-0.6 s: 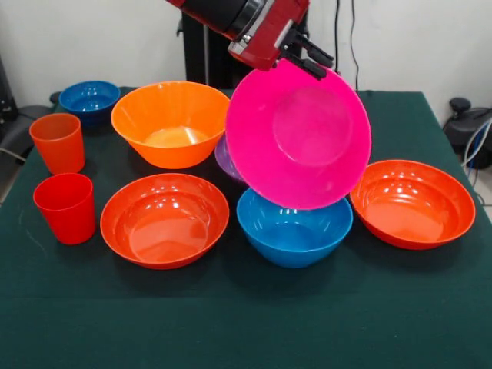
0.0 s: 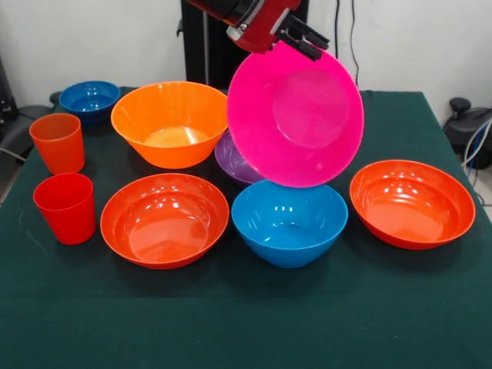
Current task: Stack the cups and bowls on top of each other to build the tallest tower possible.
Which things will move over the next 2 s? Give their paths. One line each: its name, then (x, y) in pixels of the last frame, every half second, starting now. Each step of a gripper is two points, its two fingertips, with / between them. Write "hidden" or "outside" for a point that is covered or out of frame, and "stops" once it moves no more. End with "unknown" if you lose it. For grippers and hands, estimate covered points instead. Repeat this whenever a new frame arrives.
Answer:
large pink bowl: (295, 114) (305, 83) (321, 71) (347, 62) (365, 57)
gripper: (325, 50)/(325, 50) (330, 27)/(330, 27) (342, 14)/(342, 14) (369, 7)/(369, 7) (389, 0)/(389, 0)

